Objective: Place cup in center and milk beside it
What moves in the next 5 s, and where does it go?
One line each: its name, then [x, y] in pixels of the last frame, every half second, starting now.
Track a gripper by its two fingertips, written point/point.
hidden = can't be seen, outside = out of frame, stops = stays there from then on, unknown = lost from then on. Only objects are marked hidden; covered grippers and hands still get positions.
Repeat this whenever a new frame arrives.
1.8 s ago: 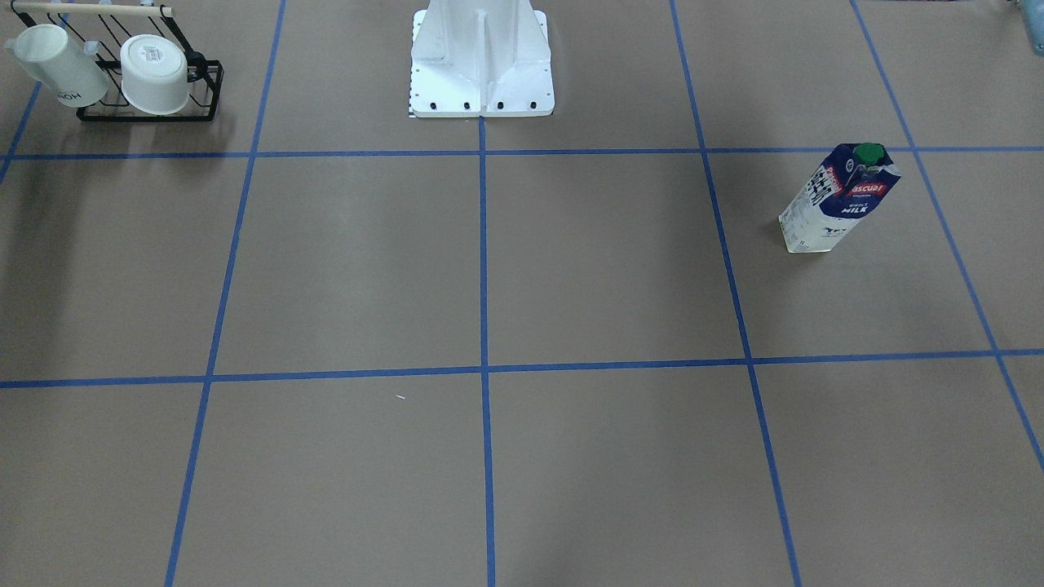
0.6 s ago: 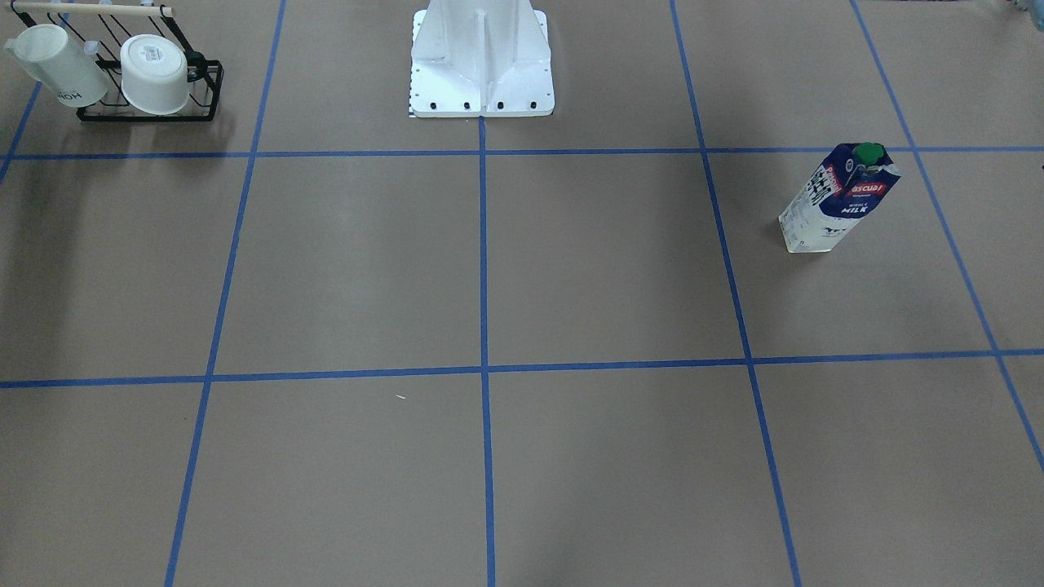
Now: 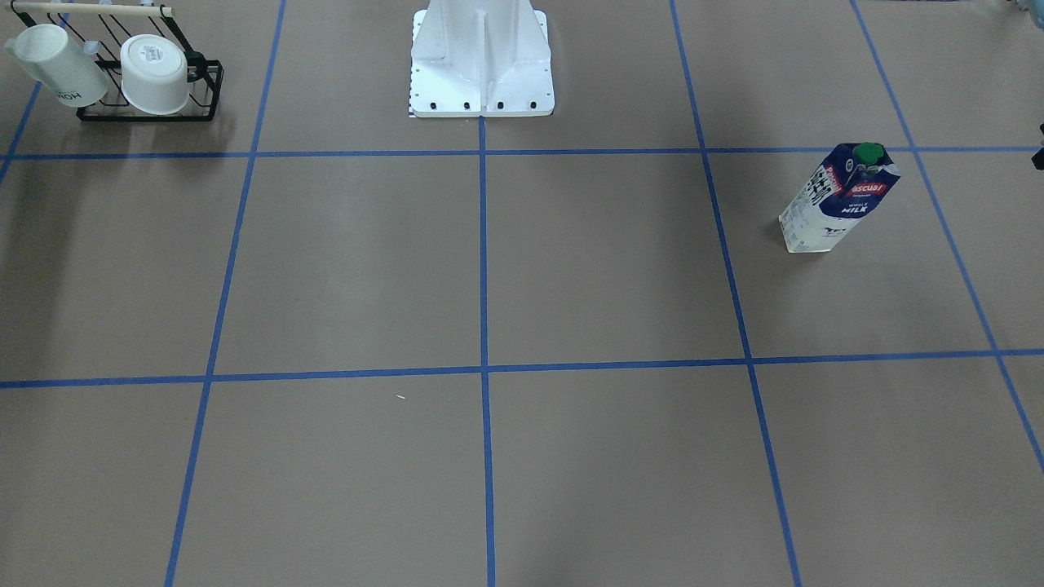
white mug with dark interior: hidden hidden hidden hidden hidden hidden hidden [391, 296] [426, 299] [460, 303] [468, 303]
robot's left gripper: outside/[1038, 165] outside/[1038, 164] outside/[1039, 164] outside/[1039, 163] outside/[1040, 163] outside/[1039, 162] outside/[1038, 162] outside/[1037, 165] outside/[1037, 165] outside/[1011, 179] [947, 164]/[891, 167]
robot's right gripper: outside outside outside outside outside outside [118, 299]/[115, 299] [401, 291]/[398, 291] [441, 296]/[438, 298] [448, 298]/[422, 311] [303, 285]/[238, 311]

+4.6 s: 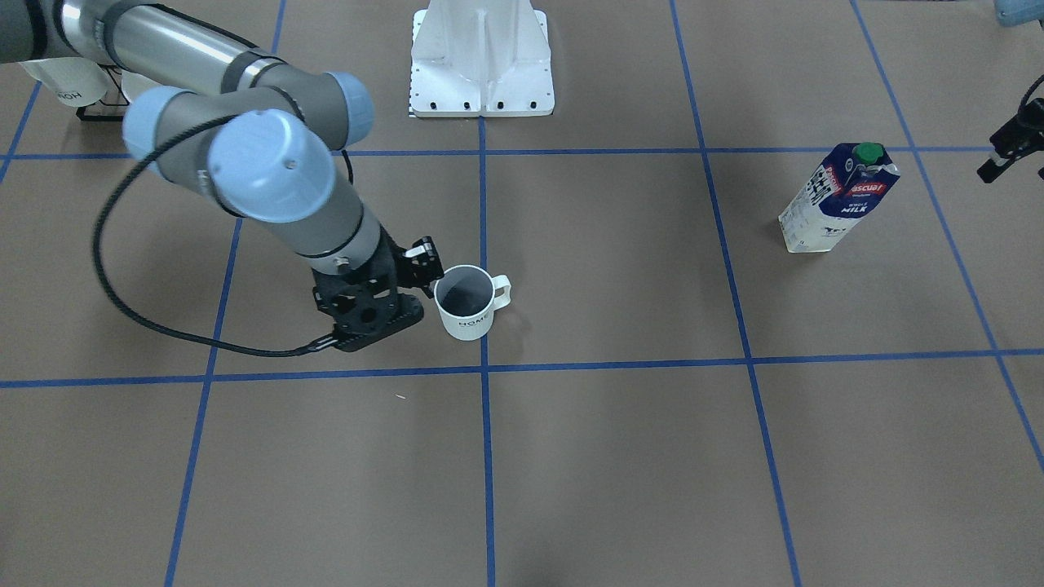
blue and white milk carton: [837, 199] [837, 199] [837, 199] [817, 207] [715, 246] [614, 285] [542, 310] [514, 313] stops
robot's left gripper: [1042, 179]/[986, 179] [927, 162]/[870, 164] [889, 168]/[832, 173] [867, 176]/[835, 178] [826, 186]/[795, 187] [660, 262]/[626, 264] [553, 290]/[520, 293] [542, 293]/[498, 296] [624, 260]/[552, 262] [849, 226]/[778, 226] [1000, 191]/[929, 181]
robot's right gripper: [432, 294]/[392, 314] [274, 288]/[208, 312] [208, 289]/[141, 308] [181, 281]/[113, 298] [121, 270]/[49, 287] [41, 260]/outside [35, 258]/outside [34, 258]/outside [33, 261]/outside outside outside

